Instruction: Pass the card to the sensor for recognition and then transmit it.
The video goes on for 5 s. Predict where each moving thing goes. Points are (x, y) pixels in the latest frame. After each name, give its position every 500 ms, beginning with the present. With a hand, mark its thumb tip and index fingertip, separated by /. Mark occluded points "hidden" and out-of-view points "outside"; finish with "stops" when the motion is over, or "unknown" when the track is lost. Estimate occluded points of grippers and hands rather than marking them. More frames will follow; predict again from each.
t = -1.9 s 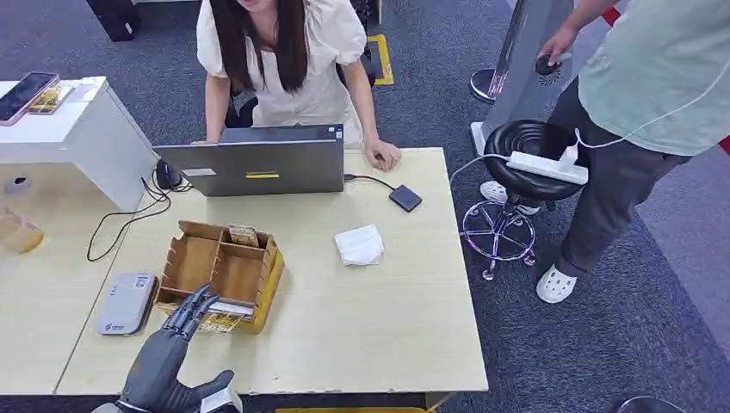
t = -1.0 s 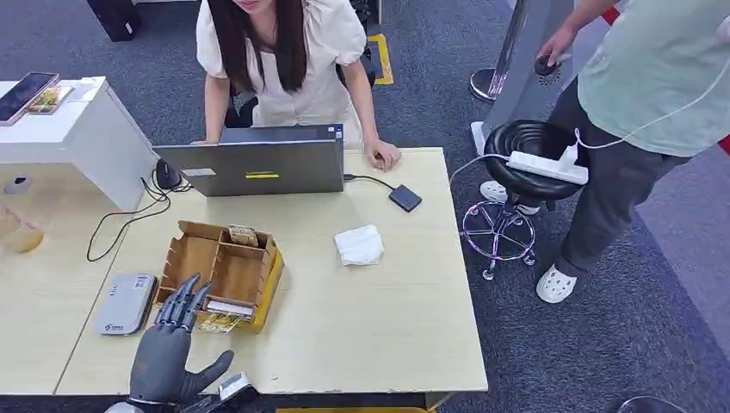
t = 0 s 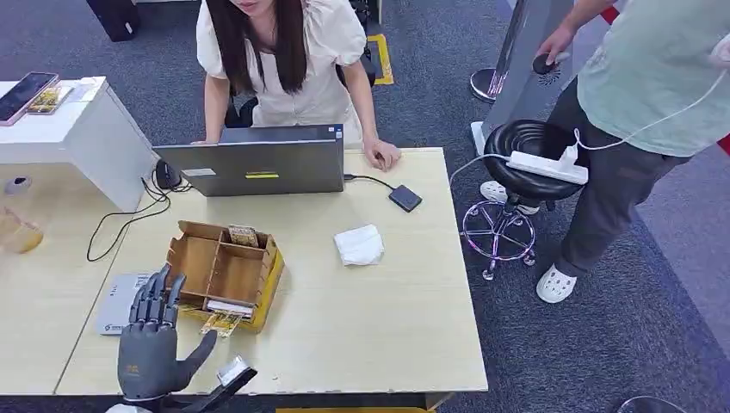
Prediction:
yellow printed card: (221, 324) (225, 341) (228, 358) (236, 372) (248, 383) (251, 377) (242, 344) (233, 310) stops
white corded device: (724, 51) (718, 50) (711, 48) (703, 53) (695, 60) (694, 62) (703, 53) (712, 45) (716, 45) (722, 43) (728, 35)
robot hand: (213, 332)/(184, 276) (209, 340)/(187, 283) (205, 348)/(189, 290) (201, 345)/(192, 288) (196, 334)/(194, 278) (193, 327)/(195, 272) (192, 327)/(194, 271) (191, 327)/(193, 269) (172, 323)/(179, 265) (157, 324)/(169, 263) (147, 334)/(164, 270)
seated woman's right hand (image right): (374, 164)/(386, 170) (363, 197)/(371, 206) (352, 229)/(356, 241) (323, 281)/(329, 298) (282, 346)/(293, 368) (254, 372)/(265, 395) (247, 339)/(250, 354) (240, 306)/(235, 313) (235, 309)/(227, 319) stops
standing person's right hand (image right): outside outside (704, 49)/(712, 73) (699, 55)/(708, 78) (691, 64)/(701, 86) (689, 66)/(701, 88) (699, 56)/(712, 79) (709, 46)/(723, 71) (711, 47)/(726, 69) (712, 49)/(728, 68) outside

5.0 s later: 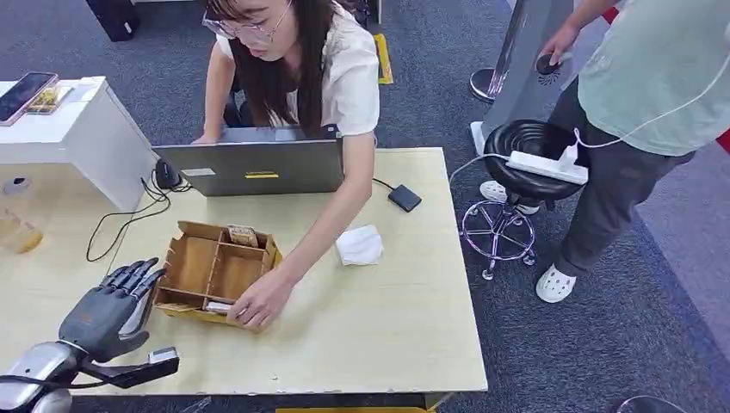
white corded device: (728, 35) (728, 33) hidden hidden hidden (727, 19) (726, 25) (725, 32) stops
robot hand: (147, 334)/(164, 270) (128, 346)/(154, 281) (125, 361)/(154, 291) (134, 365)/(159, 297) (146, 366)/(169, 298) (151, 369)/(173, 298) (161, 362)/(179, 295) (166, 348)/(181, 282) (173, 339)/(186, 275) (171, 324)/(178, 291) (169, 313)/(173, 303)
seated woman's right hand (image right): (233, 308)/(228, 318) (314, 236)/(313, 249) (325, 15)/(318, 21) (347, 87)/(348, 95) (368, 147)/(378, 154) (367, 156)/(375, 163) stops

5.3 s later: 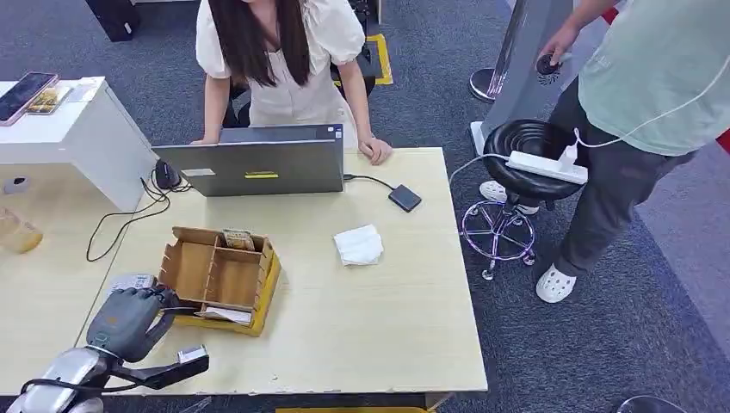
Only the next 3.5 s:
yellow printed card: (222, 315) (223, 298) stops
yellow printed card: (179, 308) (161, 266) (157, 210) (185, 139) (230, 121) (275, 103) (314, 89) (324, 92)
wooden desk organizer: (217, 280) (223, 264) stops
robot hand: (171, 311)/(176, 301) (158, 270)/(157, 258) (154, 214)/(150, 201) (167, 149)/(159, 131) (150, 152)/(129, 115) (133, 156)/(99, 99) (120, 159)/(75, 87) outside
seated woman's left hand (image left): (217, 147)/(203, 154) (209, 145)/(195, 151) (183, 133)/(169, 141) (177, 112)/(164, 129) (215, 108)/(206, 125) (253, 104)/(249, 120) (284, 103)/(284, 119) (285, 117)/(287, 130)
seated woman's right hand (image right): (367, 156)/(375, 163) (367, 156)/(375, 163) (367, 156)/(375, 163) (363, 152)/(370, 158) (344, 128)/(346, 135) (324, 104)/(322, 111) (310, 86)/(304, 93) (321, 88)/(315, 96)

